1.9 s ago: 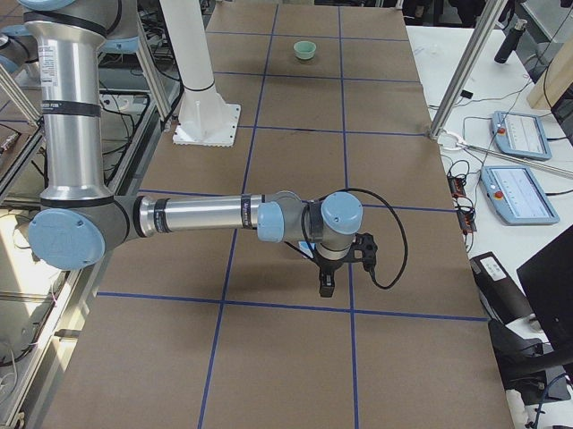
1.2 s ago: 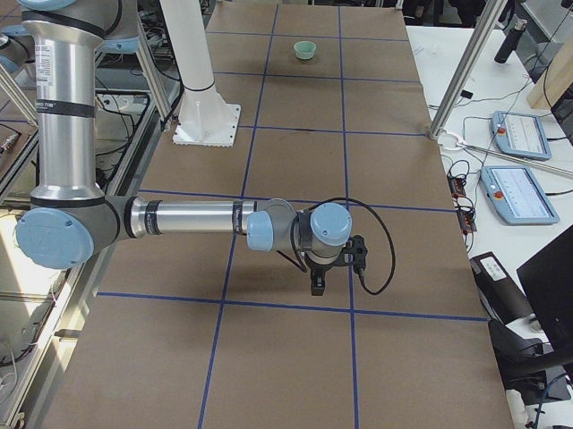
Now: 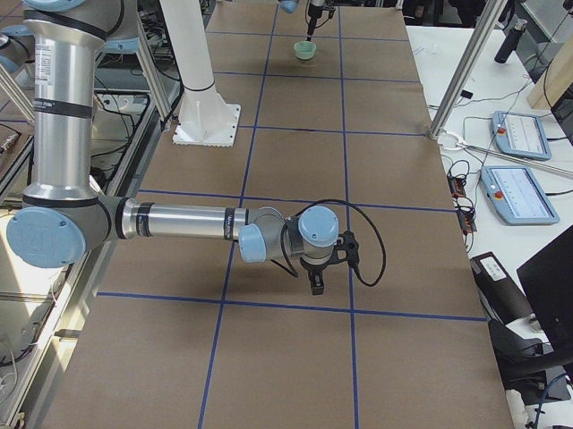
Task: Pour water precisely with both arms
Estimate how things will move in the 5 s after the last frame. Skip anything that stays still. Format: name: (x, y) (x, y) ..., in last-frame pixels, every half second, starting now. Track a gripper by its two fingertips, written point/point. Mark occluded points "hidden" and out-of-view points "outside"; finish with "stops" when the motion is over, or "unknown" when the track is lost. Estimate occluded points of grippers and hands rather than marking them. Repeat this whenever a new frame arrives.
light green bowl: (304, 50) (304, 50) (310, 53) (313, 63) (307, 93) (302, 117) (303, 121) stops
robot's left gripper: (312, 37)/(309, 43) (310, 45)/(308, 50) (311, 51)/(311, 52) (320, 56)/(320, 56) (307, 91)/(307, 91) (302, 114)/(302, 114) (303, 118)/(303, 118) (303, 119)/(303, 119) (307, 114)/(307, 120) (310, 109)/(311, 117) (312, 107)/(312, 115)
robot's right gripper: (310, 257)/(315, 287) (310, 256)/(314, 285) (310, 256)/(315, 285) (310, 255)/(315, 285) (310, 255)/(316, 284) (310, 254)/(316, 284) (310, 254)/(316, 283) (310, 254)/(316, 283) (310, 254)/(316, 283) (308, 250)/(316, 278) (298, 242)/(309, 267)

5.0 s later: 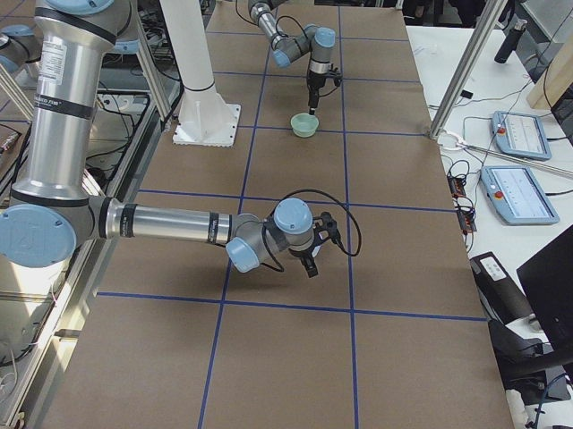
robot's right gripper: (298, 243)/(310, 268) (293, 241)/(305, 263) (291, 252)/(303, 271) (290, 246)/(306, 266) (293, 238)/(310, 258) (294, 241)/(310, 261) (294, 240)/(310, 260) (296, 238)/(312, 257) (298, 238)/(313, 257) stops

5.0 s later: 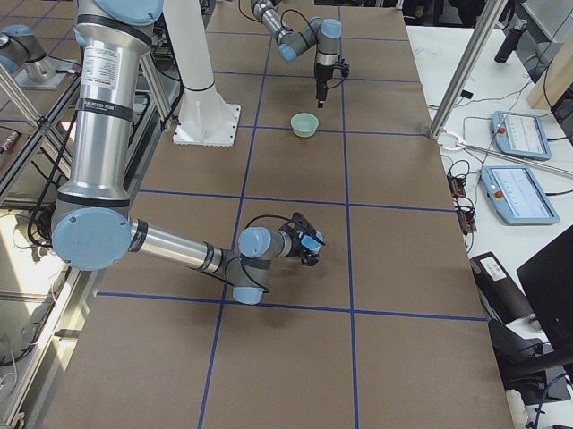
light blue cup: (311, 244) (311, 244) (311, 243) (317, 223) (325, 198) (334, 172) (323, 152) (307, 133) (299, 124) stops
robot's left gripper: (319, 100)/(321, 108) (319, 100)/(321, 108) (319, 100)/(321, 108) (320, 99)/(322, 107) (330, 83)/(333, 90) (338, 63)/(339, 69) (339, 55)/(338, 61) (340, 51)/(338, 57) (341, 43)/(338, 49) stops
robot's right gripper: (301, 237)/(317, 256) (302, 238)/(317, 256) (304, 238)/(317, 253) (307, 233)/(319, 246) (322, 212)/(334, 225) (332, 174)/(343, 185) (315, 140)/(325, 149) (298, 124)/(308, 130) (294, 124)/(304, 128) stops

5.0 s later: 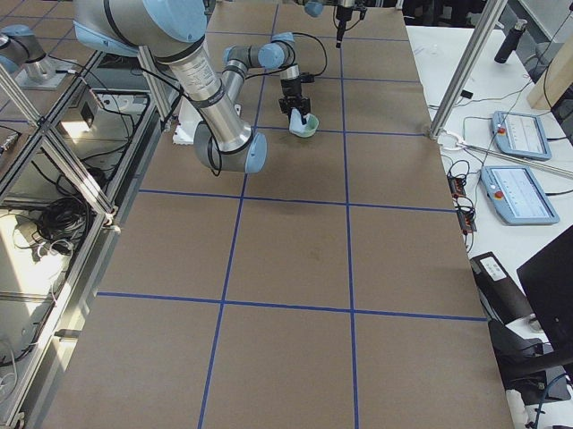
light blue cup: (297, 122) (298, 120) (298, 119) (297, 119) (295, 119) (297, 123) (299, 128) (304, 153) (307, 190) (308, 229) (310, 243)
robot's right gripper: (292, 125)/(304, 125) (293, 124)/(305, 123) (293, 124)/(305, 123) (291, 124)/(304, 122) (290, 123)/(302, 121) (290, 124)/(299, 126) (295, 123)/(303, 130) (300, 149)/(308, 159) (304, 187)/(312, 200) (304, 229)/(311, 245) (299, 244)/(307, 260)

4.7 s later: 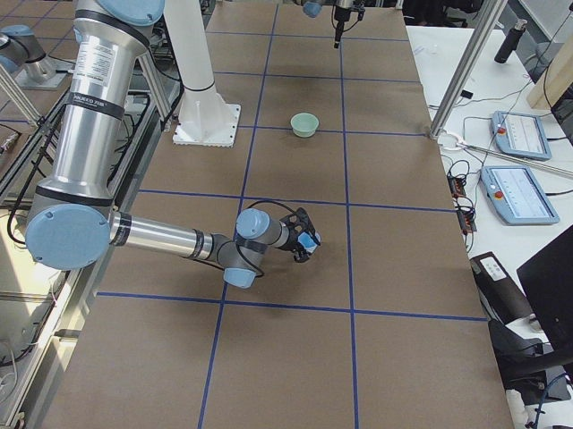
light blue cup: (308, 243) (311, 243) (315, 242) (319, 241) (323, 240) (320, 242) stops
robot's left gripper: (339, 42)/(337, 49) (339, 42)/(337, 48) (339, 42)/(337, 48) (339, 42)/(337, 48) (339, 42)/(337, 48) (339, 42)/(337, 48) (339, 42)/(337, 48) (339, 41)/(337, 48) (338, 43)/(337, 50) (328, 66)/(328, 73) (307, 91)/(306, 101)
robot's right gripper: (302, 238)/(309, 254) (300, 244)/(308, 260) (310, 237)/(318, 253) (317, 235)/(325, 250) (318, 235)/(327, 251) (317, 235)/(327, 254) (311, 236)/(322, 258) (300, 244)/(311, 266) (287, 251)/(299, 275) (299, 267)/(310, 292) (314, 279)/(322, 307)

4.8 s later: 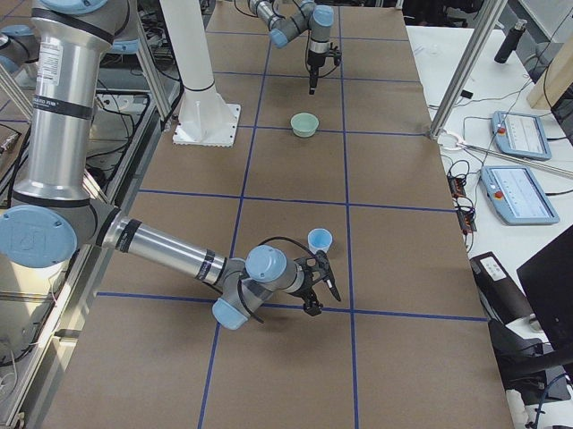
light green bowl: (304, 125) (304, 125) (304, 125) (304, 125) (311, 117) (316, 95) (318, 65) (319, 53) stops
robot's left gripper: (314, 84)/(313, 93) (303, 101)/(301, 112) (305, 109)/(303, 119) (306, 116)/(305, 123) (309, 116)/(309, 116) (318, 89)/(318, 89) (320, 56)/(320, 56) (324, 44)/(324, 44) (323, 43)/(323, 43) (326, 38)/(325, 41) (333, 14)/(330, 21)
robot's right gripper: (311, 277)/(320, 305) (323, 278)/(332, 307) (333, 269)/(344, 297) (333, 267)/(345, 295) (333, 266)/(345, 294) (334, 265)/(346, 294) (334, 264)/(347, 292) (334, 262)/(346, 290) stops

